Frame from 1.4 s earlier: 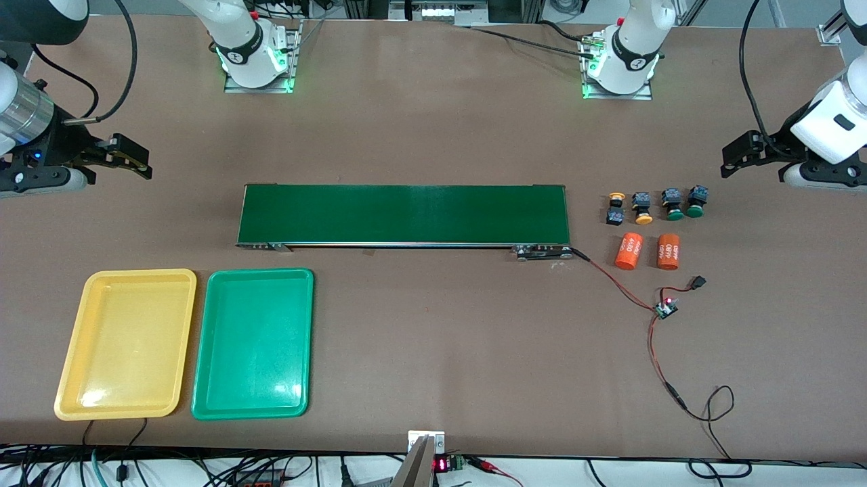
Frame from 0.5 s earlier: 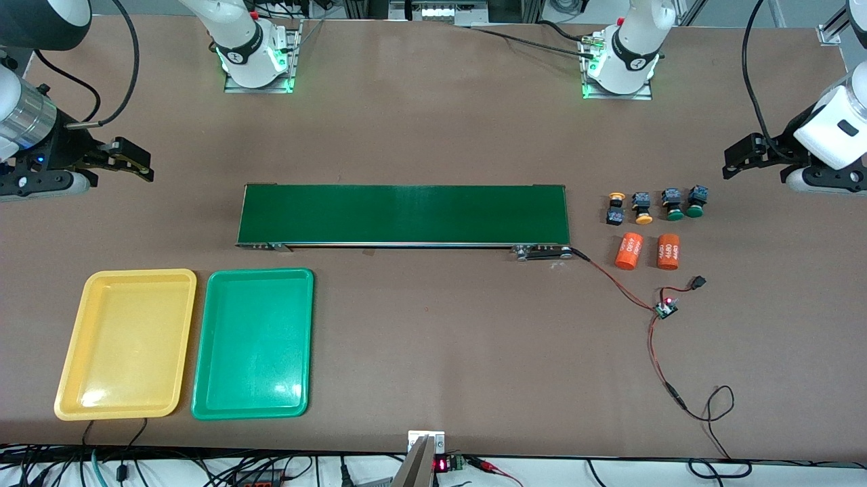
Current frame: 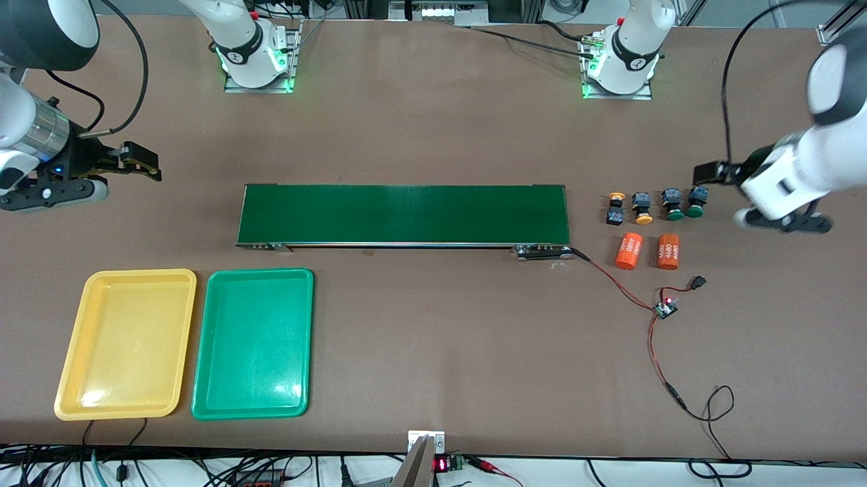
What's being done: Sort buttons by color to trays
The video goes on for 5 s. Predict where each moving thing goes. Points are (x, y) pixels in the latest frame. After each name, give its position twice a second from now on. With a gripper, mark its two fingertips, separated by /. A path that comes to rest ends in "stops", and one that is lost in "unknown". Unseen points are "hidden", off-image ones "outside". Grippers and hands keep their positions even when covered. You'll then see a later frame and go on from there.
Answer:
orange cylinder: (629, 250) (629, 250) (629, 250) (629, 250) hidden hidden (539, 218) (531, 216) (524, 216) (516, 216) (508, 216)
robot's left gripper: (696, 180)/(743, 185) (641, 240)/(681, 247) (622, 250)/(658, 259) (619, 253)/(639, 258) (610, 244)/(629, 252) (561, 206)/(573, 222) (534, 206)/(538, 225) (542, 204)/(551, 239) (617, 234)/(645, 264) (673, 251)/(709, 267) (669, 246)/(703, 257)
robot's right gripper: (108, 186)/(157, 178) (116, 175)/(163, 166) (126, 170)/(172, 162) (154, 153)/(197, 147) (171, 147)/(214, 141) (170, 149)/(213, 143) (167, 158)/(211, 152) (169, 161)/(212, 155) (169, 162)/(213, 156) stops

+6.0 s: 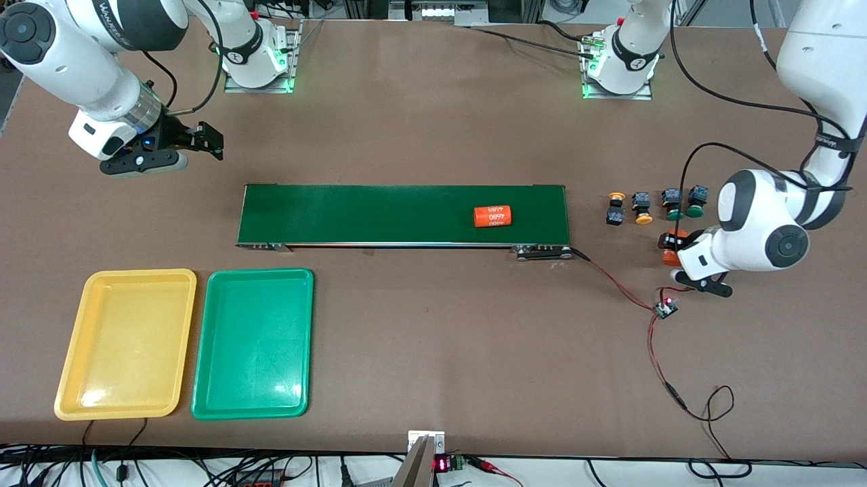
orange cylinder: (492, 216) (483, 216) (475, 216) (468, 216) (460, 215) (452, 215) (444, 215) (436, 215) (429, 215) (420, 215) (413, 215)
orange cylinder: (668, 250) (637, 227) hidden (539, 211) (532, 211) (523, 212) (514, 212) (507, 212) (501, 212) (492, 212) (485, 212)
robot's left gripper: (662, 245)/(679, 250) (630, 230)/(648, 240) (575, 204)/(588, 220) (546, 203)/(551, 222) (532, 201)/(533, 221) (543, 194)/(553, 229) (576, 205)/(610, 231) (626, 217)/(666, 229) (629, 229)/(669, 235) (602, 218)/(637, 224) (594, 218)/(627, 224)

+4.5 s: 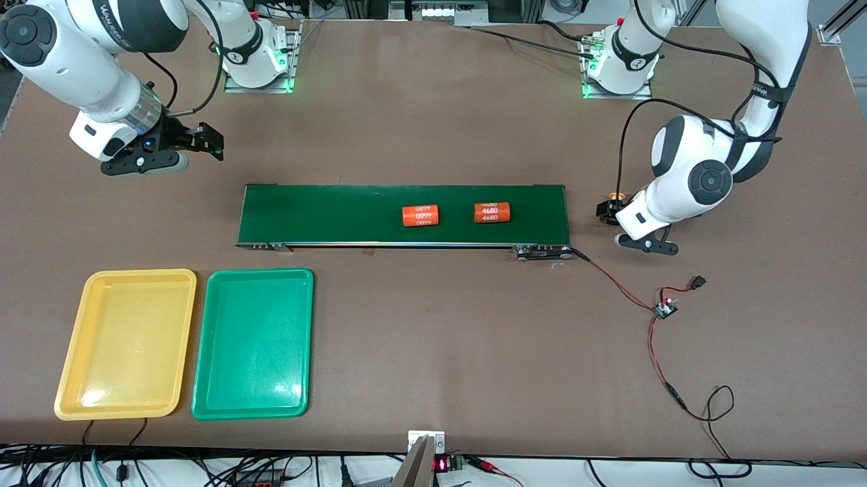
orange cylinder: (420, 215) (413, 215) (405, 215) (397, 215) (390, 215) (382, 215) (374, 215) (366, 215) (359, 215) (351, 215) (342, 215)
orange cylinder: (492, 212) (485, 212) (477, 212) (469, 212) (462, 212) (454, 212) (447, 212) (439, 212) (431, 212) (423, 212) (414, 212)
yellow push button: (615, 208) (615, 208) (614, 206) (613, 204) (605, 203) (574, 205) (543, 207) (516, 208) (508, 208) (501, 208) (493, 208)
robot's left gripper: (602, 217)/(637, 224) (594, 217)/(627, 223) (595, 213)/(622, 218) (605, 216)/(619, 219) (570, 212)/(586, 214) (522, 216)/(538, 217) (534, 213)/(570, 213) (628, 214)/(666, 211) (627, 202)/(662, 202) (621, 201)/(652, 203) (628, 200)/(642, 202)

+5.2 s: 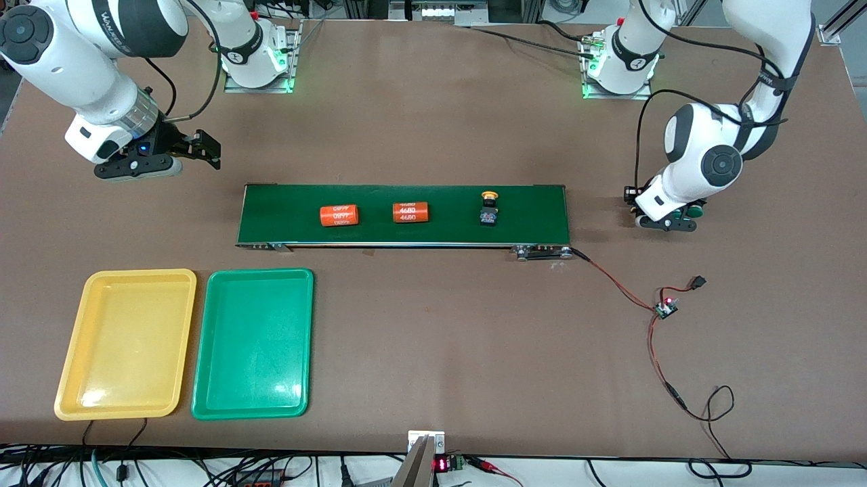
orange cylinder: (339, 215) (330, 215) (322, 215) (313, 215) (305, 215) (297, 215) (289, 215) (280, 215) (273, 215) (265, 215) (256, 215)
orange cylinder: (410, 212) (402, 212) (394, 212) (385, 212) (377, 212) (369, 212) (360, 212) (352, 212) (344, 212) (336, 212) (328, 212)
yellow push button: (489, 208) (481, 208) (472, 208) (465, 208) (456, 208) (447, 208) (439, 208) (431, 208) (423, 208) (415, 208) (408, 208)
yellow push button: (642, 206) (591, 209) (532, 215) (517, 215) (508, 214) (500, 214) (492, 214) (484, 214) (475, 214) (467, 214) (460, 214)
green push button: (672, 204) (672, 204) (672, 204) (672, 204) (672, 204) (672, 204) (672, 204) (672, 205) (670, 208) (668, 211) (570, 208)
robot's left gripper: (629, 201)/(644, 202) (591, 198)/(607, 202) (519, 202)/(534, 205) (508, 202)/(537, 208) (568, 191)/(606, 193) (655, 202)/(694, 200) (660, 198)/(695, 197) (657, 197)/(687, 197) (661, 198)/(676, 198) (658, 204)/(674, 205) (559, 199)/(574, 202)
robot's right gripper: (173, 172)/(216, 166) (172, 172)/(214, 167) (171, 172)/(214, 167) (170, 172)/(212, 167) (167, 172)/(209, 168) (159, 172)/(201, 168) (175, 158)/(218, 152) (256, 157)/(298, 156) (285, 179)/(324, 179) (318, 176)/(357, 178) (336, 184)/(374, 188)

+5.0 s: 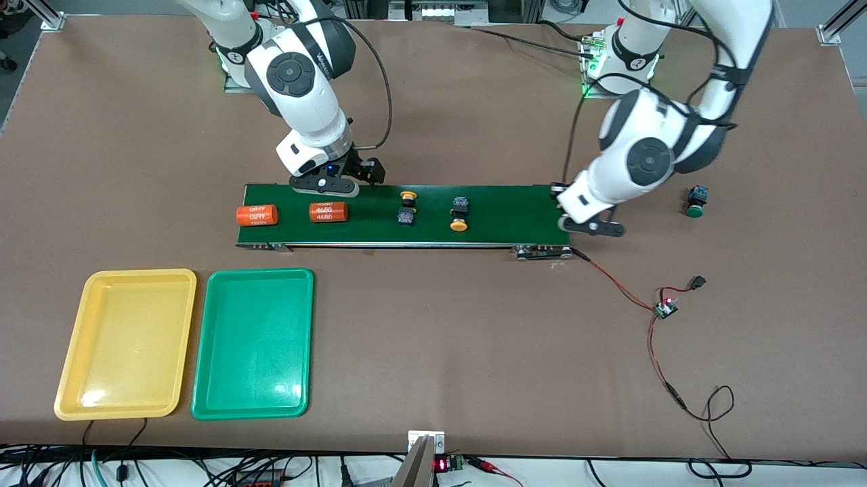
orange cylinder: (256, 215) (248, 215) (240, 215) (216, 225) (206, 228) (201, 229) stops
orange cylinder: (328, 212) (320, 212) (312, 212) (305, 211) (297, 211) (290, 211) (282, 211) (276, 211) (268, 211) (260, 211) (252, 211)
yellow push button: (408, 208) (399, 208) (391, 208) (383, 208) hidden hidden hidden hidden (146, 262) (138, 287) (137, 296)
yellow push button: (459, 214) (451, 214) (444, 214) (436, 214) (429, 214) (421, 214) (413, 214) (406, 214) (399, 214) (391, 214) (384, 214)
green push button: (566, 208) (539, 215) (530, 216) (523, 216) (516, 216) (509, 216) (501, 216) (493, 216) (486, 216) (478, 216) (471, 216)
green push button: (696, 202) (696, 202) (696, 202) hidden hidden hidden (696, 202) (692, 204) (666, 207) (580, 208) (543, 211)
robot's left gripper: (556, 199)/(572, 202) (529, 208)/(547, 211) (553, 195)/(590, 197) (641, 197)/(681, 194) (689, 195)/(726, 200) (693, 191)/(726, 202) (685, 190)/(708, 198) (695, 191)/(709, 196) (661, 196)/(675, 202) (566, 197)/(580, 203) (539, 197)/(556, 202)
robot's right gripper: (336, 184)/(374, 188) (336, 192)/(374, 196) (339, 199)/(377, 204) (350, 206)/(388, 208) (355, 216)/(391, 218) (364, 221)/(380, 222) (333, 235)/(350, 236) (206, 255)/(225, 256) (144, 279)/(161, 279) (129, 299)/(147, 298) (118, 308)/(144, 306)

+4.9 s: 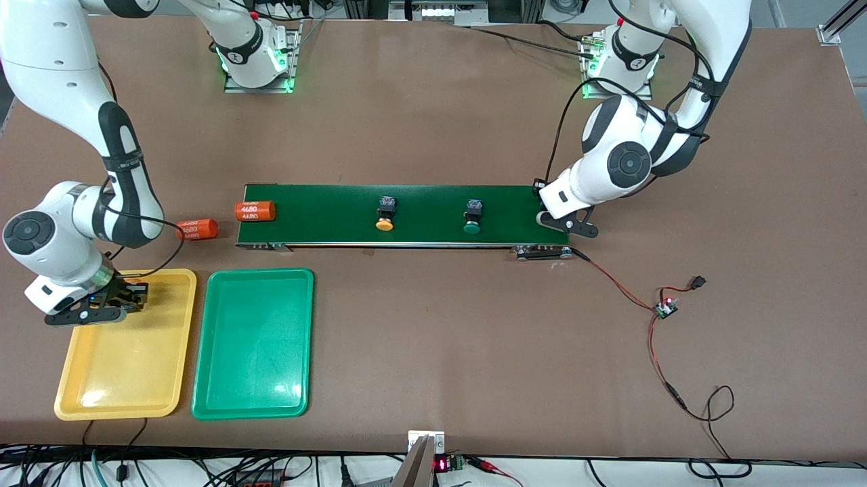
orange cylinder: (255, 211) (244, 212) (234, 213) (215, 241) stops
yellow push button: (386, 214) (378, 214) (370, 214) (361, 214) (353, 214) (346, 214) (337, 216) (277, 240) (198, 276) (167, 300) (162, 311)
green push button: (473, 216) (465, 216) (457, 216) (448, 216) (440, 216) (431, 216) (423, 216) (415, 216) (407, 216) (400, 216) (392, 216)
green push button: (545, 211) (538, 212) (531, 212) (524, 212) (515, 212) (507, 212) (499, 212) (491, 212) (483, 212) (476, 212) (467, 212)
robot's left gripper: (540, 197)/(554, 202) (535, 199)/(569, 208) (617, 199)/(659, 203) (693, 164)/(746, 165) (730, 165)/(784, 163) (725, 167)/(778, 164) (721, 166)/(774, 164) (709, 165)/(765, 165) (709, 165)/(764, 165) (715, 166)/(770, 167) (714, 170)/(768, 171)
robot's right gripper: (120, 307)/(139, 305) (116, 303)/(154, 300) (185, 243)/(222, 240) (254, 213)/(293, 213) (305, 206)/(342, 210) (318, 208)/(354, 210) (329, 213)/(352, 214) (283, 237)/(301, 238) (163, 283)/(183, 282) (142, 309)/(161, 307) (132, 313)/(169, 310)

